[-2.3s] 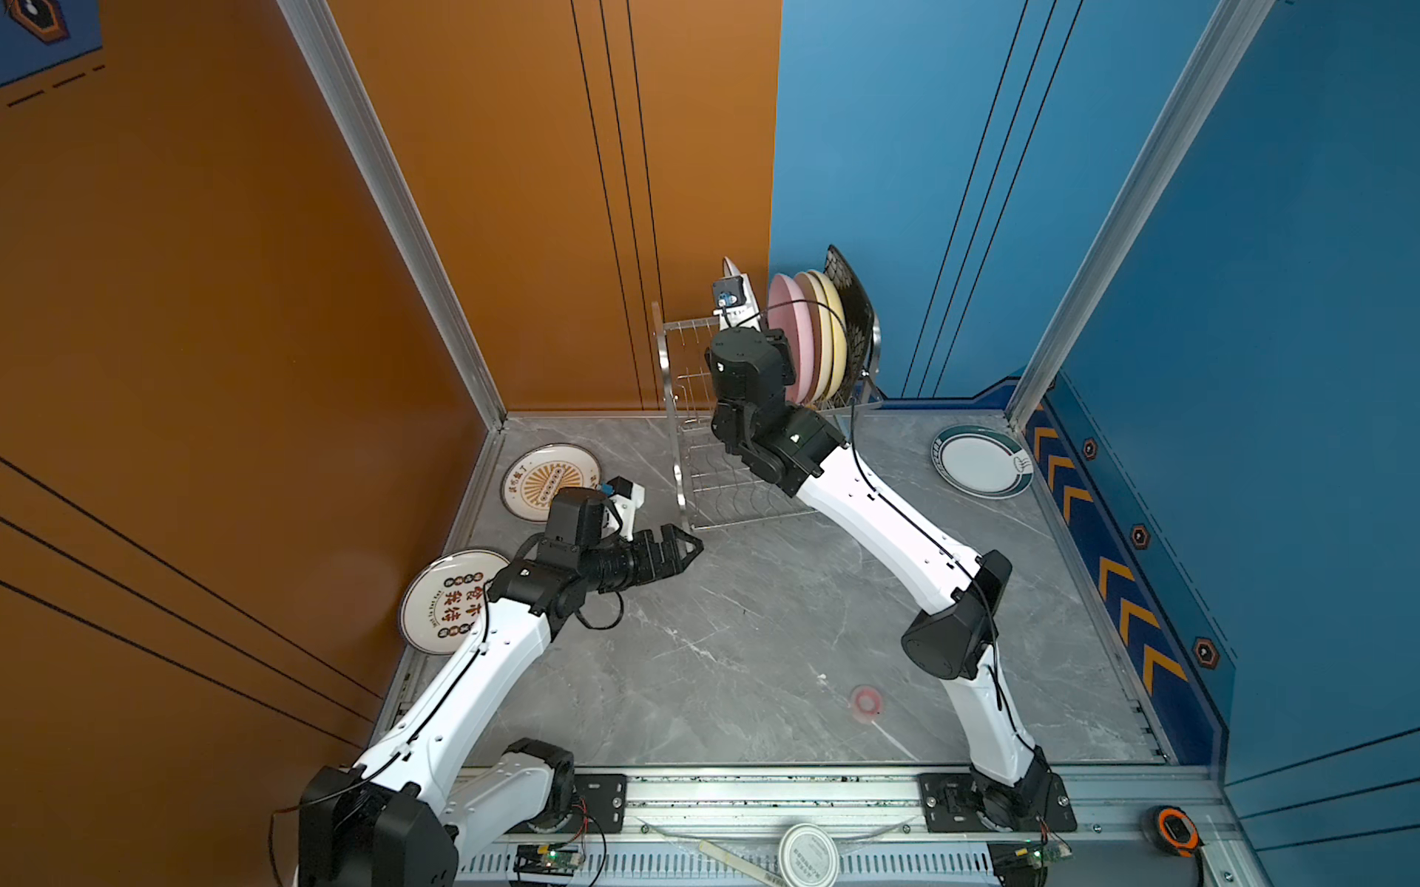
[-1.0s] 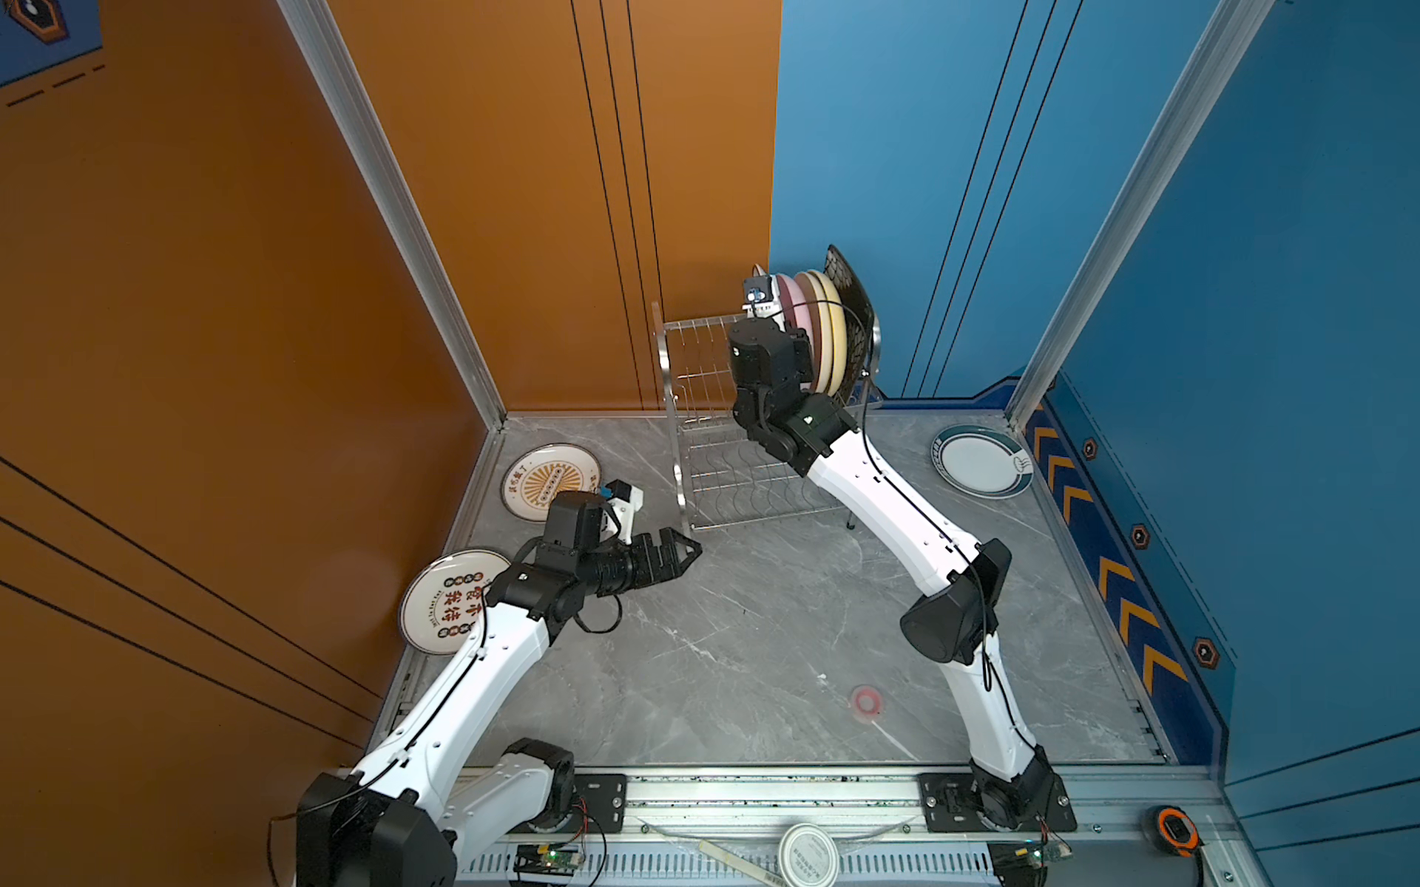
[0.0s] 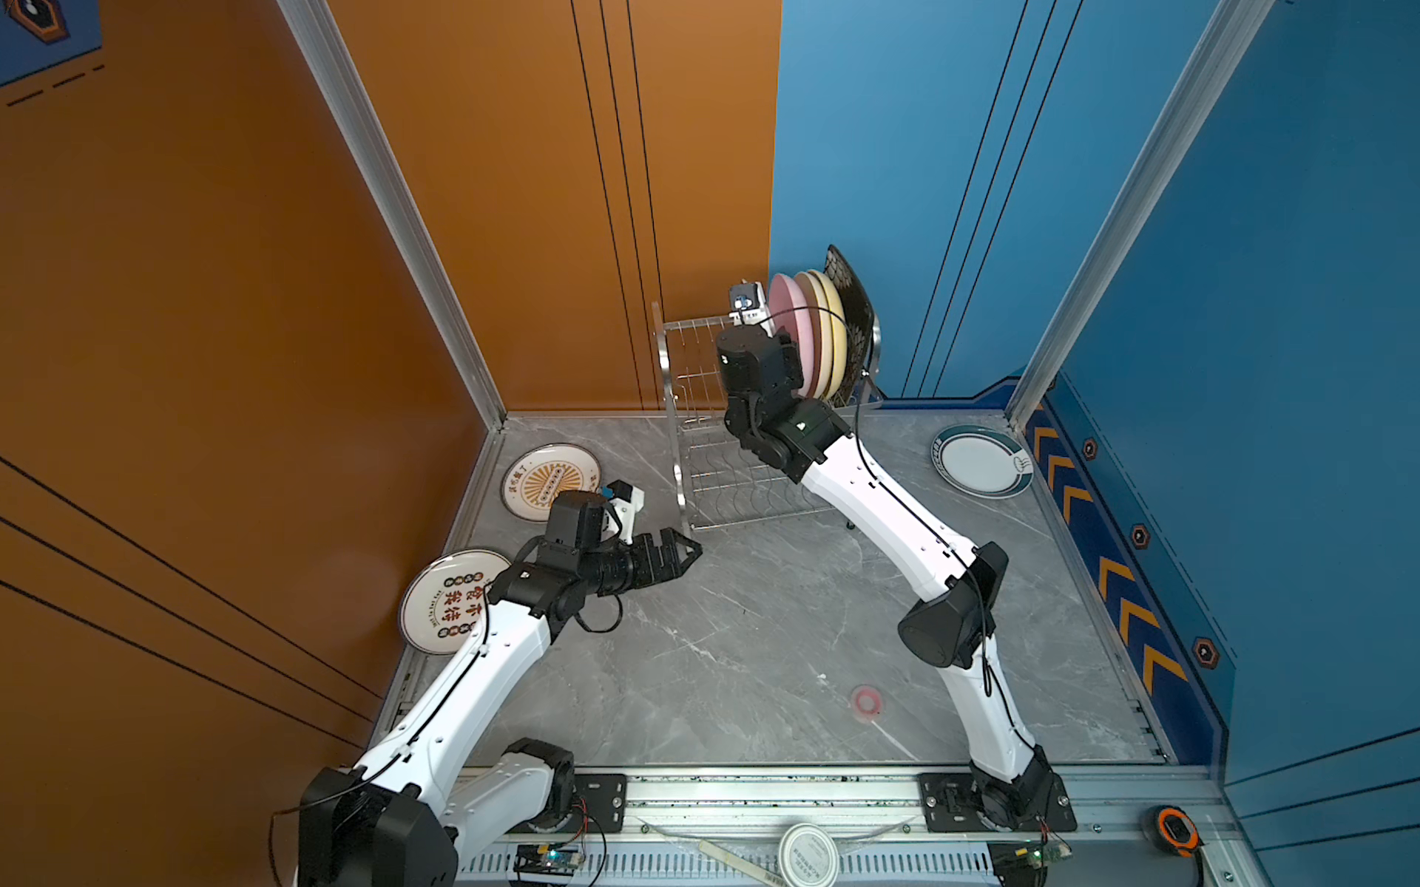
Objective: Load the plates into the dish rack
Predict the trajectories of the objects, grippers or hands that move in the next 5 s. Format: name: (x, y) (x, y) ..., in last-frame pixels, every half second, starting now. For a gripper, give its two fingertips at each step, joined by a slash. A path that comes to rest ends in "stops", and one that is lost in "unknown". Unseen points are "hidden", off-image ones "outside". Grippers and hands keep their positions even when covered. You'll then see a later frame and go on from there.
robot's right gripper: (758, 333)/(784, 330) (763, 315)/(799, 311) (807, 330)/(854, 329) (941, 403)/(984, 420) (1000, 459)/(1027, 490) (1003, 477)/(1018, 509) (994, 483)/(1001, 511) (997, 479)/(1000, 499) (995, 483)/(997, 500) (994, 490)/(994, 492) (993, 496)/(993, 498)

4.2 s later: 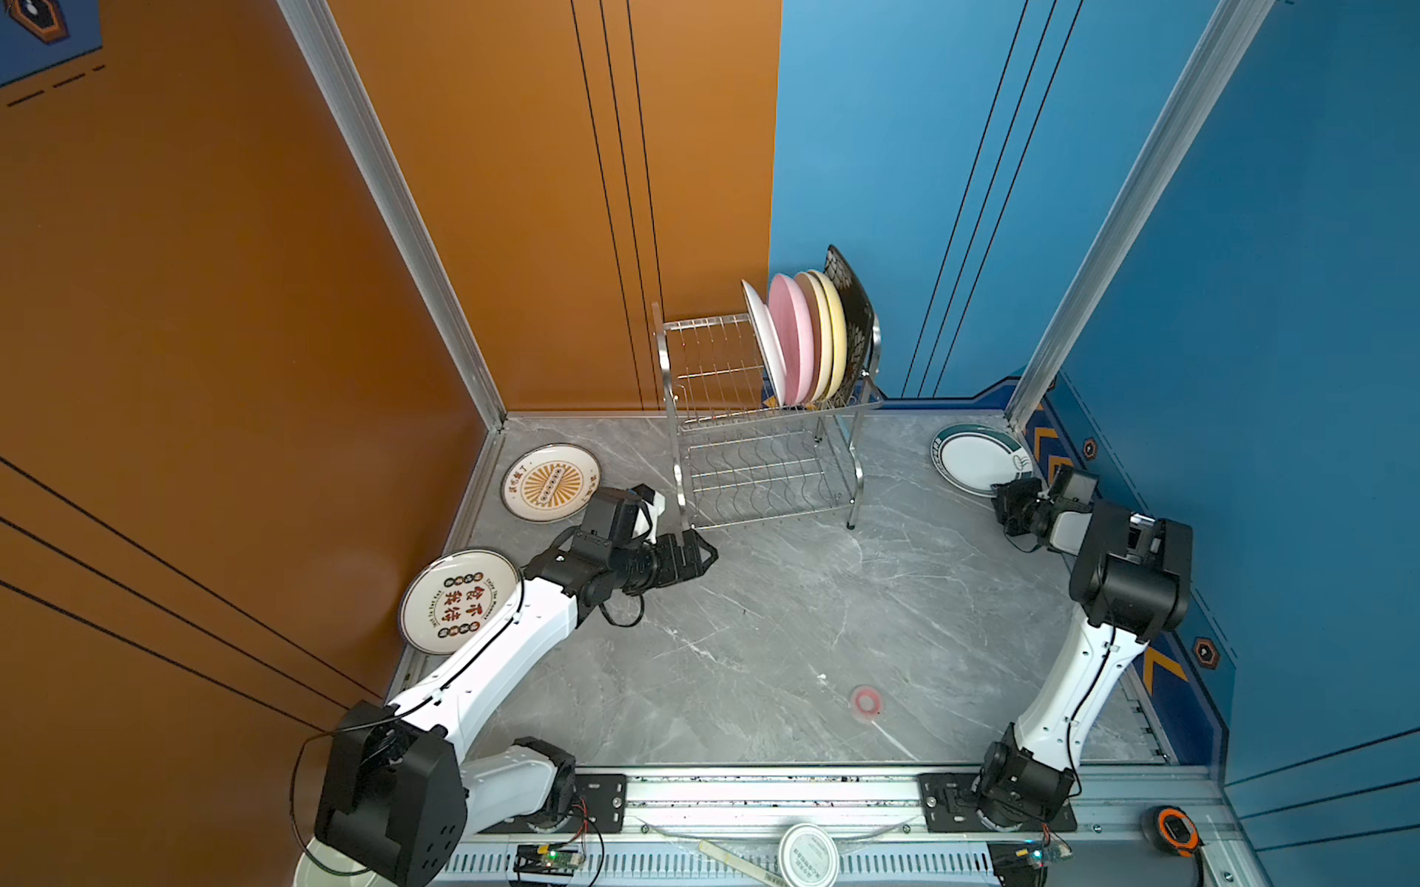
green-rimmed white plate: (981, 461) (981, 458) (981, 454) (966, 448) (932, 471) (874, 506) (802, 532) (769, 537) (763, 533) (760, 527) (767, 512)
robot's left gripper: (671, 569)/(716, 555) (671, 569)/(716, 554) (672, 567)/(717, 553) (680, 564)/(725, 551) (688, 557)/(730, 546) (707, 543)/(742, 533) (719, 544)/(747, 534) (726, 540)/(735, 537) (725, 531)/(728, 530) (724, 529)/(727, 527) (684, 544)/(716, 528)
robot's right gripper: (994, 486)/(995, 498) (994, 491)/(994, 492) (996, 492)/(996, 494) (989, 482)/(989, 484) (961, 510)/(962, 512) (910, 547)/(911, 549) (845, 555)/(846, 557) (815, 551)/(816, 552) (803, 534)/(811, 539) (792, 520)/(793, 521) (804, 505)/(807, 506)

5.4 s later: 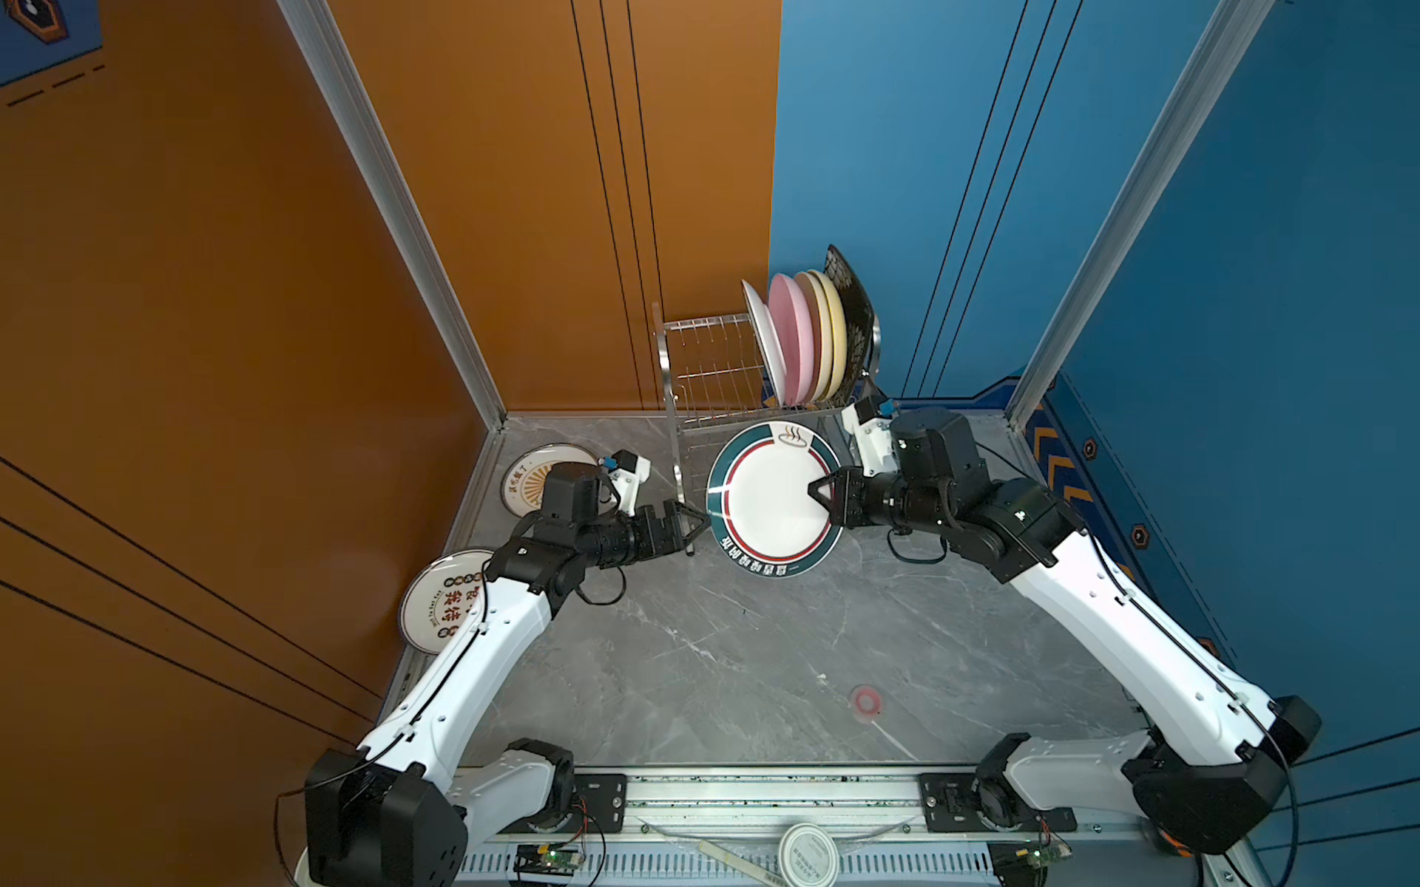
green-rimmed white plate: (774, 499) (770, 415) (734, 344) (706, 326) (730, 326) (749, 327) (761, 335) stops
robot's left gripper: (668, 533)/(707, 521) (652, 539)/(695, 525) (652, 545)/(696, 533) (654, 548)/(697, 536) (653, 559)/(697, 547) (652, 560)/(695, 547) (652, 559)/(695, 546) (652, 559)/(695, 546) (652, 559)/(694, 546) (651, 559)/(694, 545) (642, 555)/(684, 538)
robot's right gripper: (812, 488)/(816, 488) (806, 410)/(811, 409) (766, 358)/(771, 356) (731, 336)/(736, 335) (749, 329)/(754, 329) (770, 326)/(775, 326) (778, 337)/(783, 336) (779, 336)/(784, 336) (768, 339)/(790, 339) (753, 341)/(789, 338) (760, 340)/(808, 336)

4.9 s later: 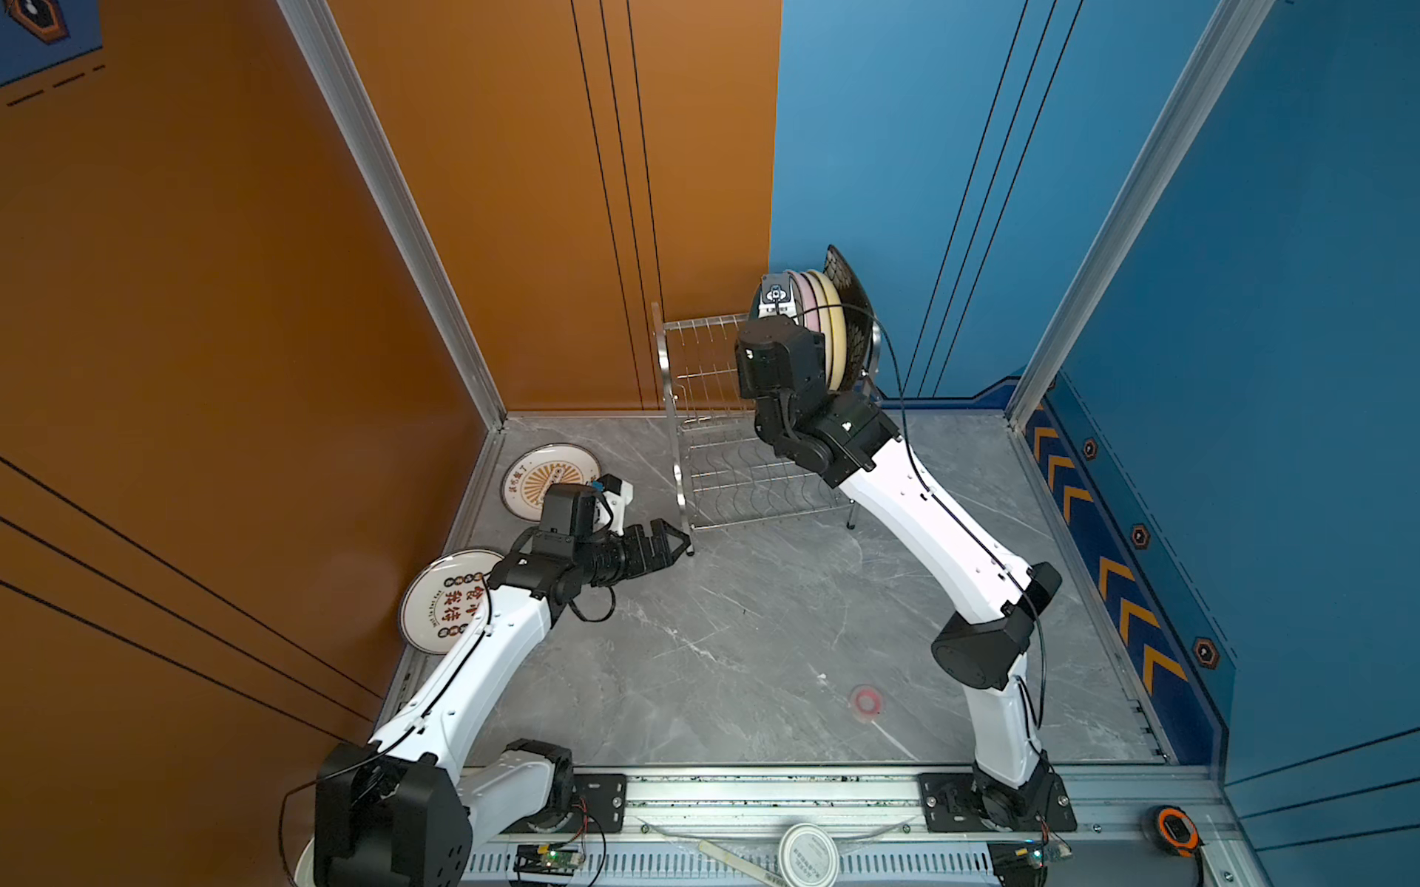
robot's left gripper: (646, 556)/(688, 541) (587, 554)/(632, 528) (502, 525)/(540, 504) (467, 523)/(502, 508) (445, 536)/(480, 521) (450, 544)/(478, 533) (436, 550)/(459, 540) (440, 557)/(456, 550) (448, 583)/(462, 577) (438, 620)/(482, 585) (427, 692)/(465, 632)
robot's right gripper: (758, 337)/(803, 333) (784, 381)/(834, 379) (798, 437)/(844, 438) (806, 451)/(849, 454) (807, 451)/(849, 455) (816, 446)/(857, 451) (813, 448)/(852, 454) (815, 446)/(854, 451) (828, 449)/(867, 456) (840, 458)/(878, 466) (844, 455)/(881, 464)

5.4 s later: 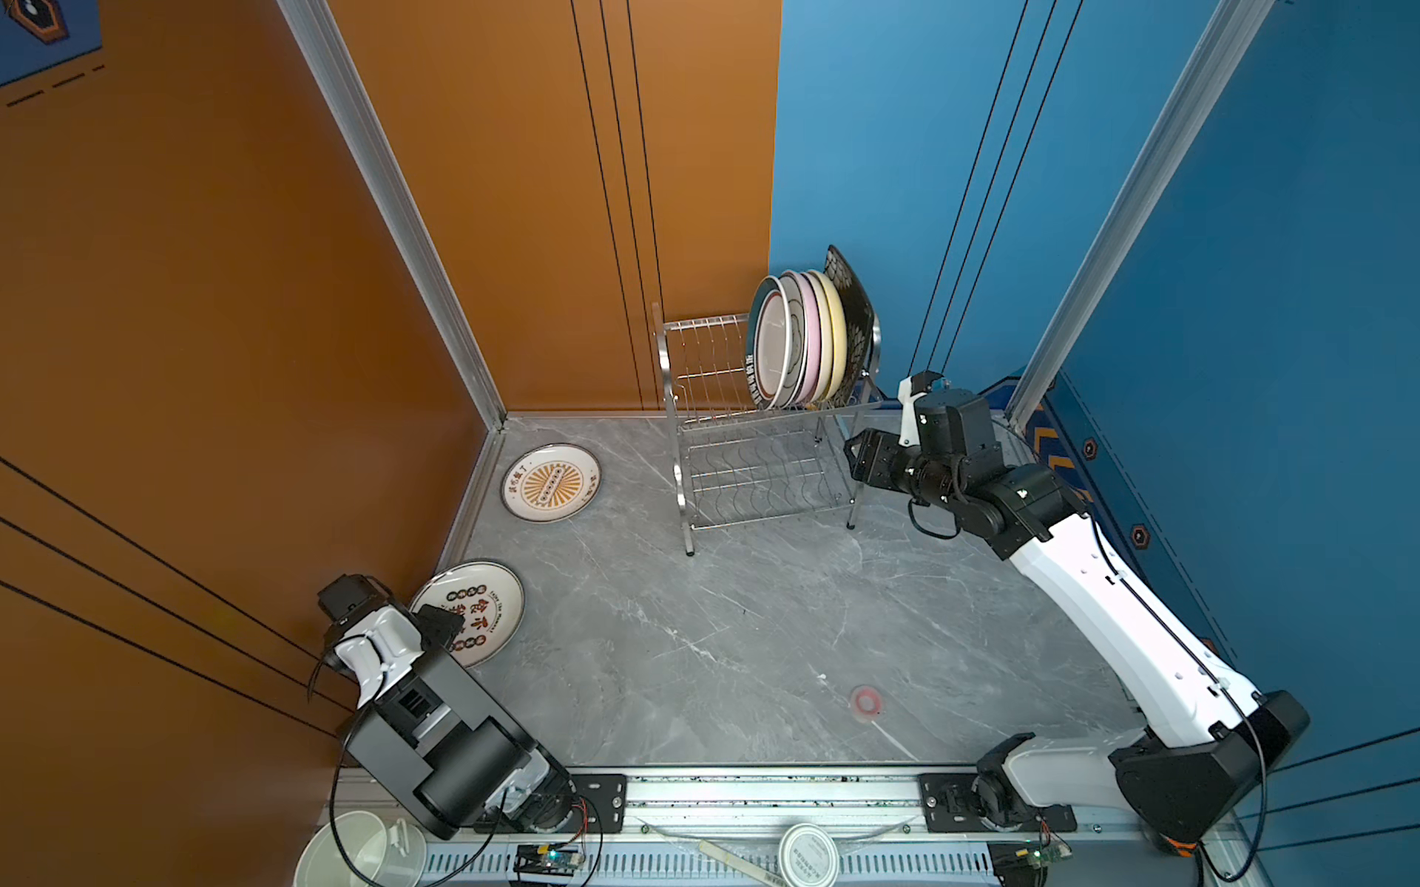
white plate with red characters: (464, 612) (464, 612) (482, 594) (494, 578) (499, 572) (499, 572) (499, 572) (519, 608) (548, 645) stops
robot's left gripper: (415, 696)/(449, 635) (419, 679)/(449, 628) (445, 648)/(479, 607) (471, 625)/(510, 589) (448, 537)/(478, 516) (465, 517)/(488, 504) (467, 528)/(489, 517) (482, 565)/(504, 553) (499, 621)/(539, 591) (492, 667)/(533, 618) (490, 668)/(530, 618)

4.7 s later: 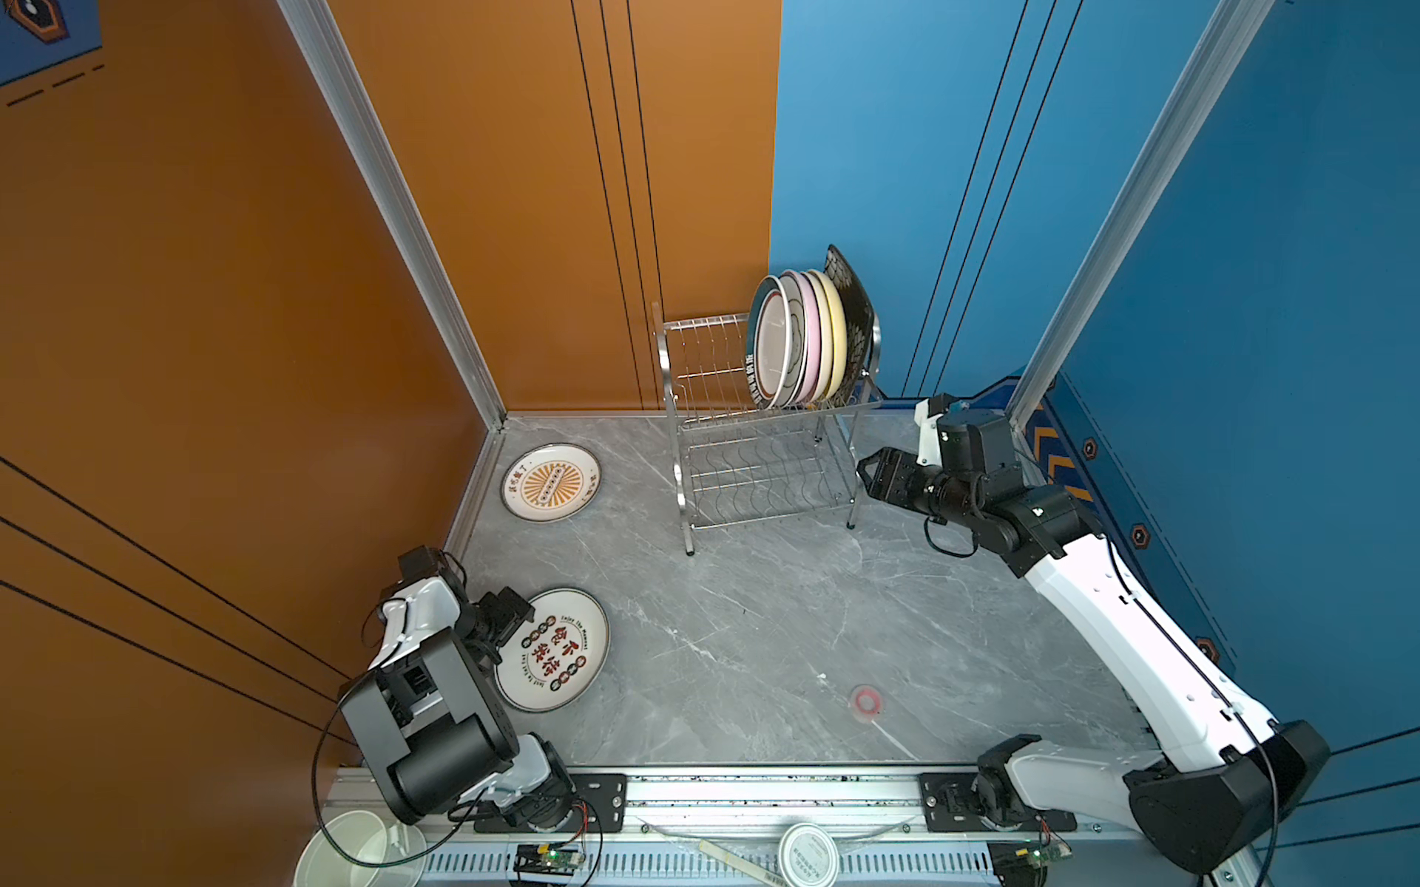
white plate with red characters: (548, 650) (555, 648) (587, 633) (627, 617) (642, 613) (654, 609) (671, 599) (691, 597) (716, 578) (734, 558) (743, 554)
robot's left gripper: (490, 671)/(530, 621) (493, 668)/(533, 619) (551, 641)/(592, 605) (578, 624)/(604, 595) (588, 610)/(607, 590) (605, 610)/(612, 603) (621, 605)/(624, 603) (643, 598)/(646, 597) (666, 575)/(668, 573) (680, 549)/(682, 548) (689, 545)/(691, 544)
robot's right gripper: (860, 467)/(894, 477) (865, 467)/(900, 478) (874, 473)/(908, 485) (873, 476)/(905, 488) (881, 473)/(912, 486) (888, 476)/(918, 490) (892, 475)/(922, 490) (882, 491)/(912, 505) (832, 513)/(858, 524) (777, 540)/(799, 550) (769, 537)/(779, 544)

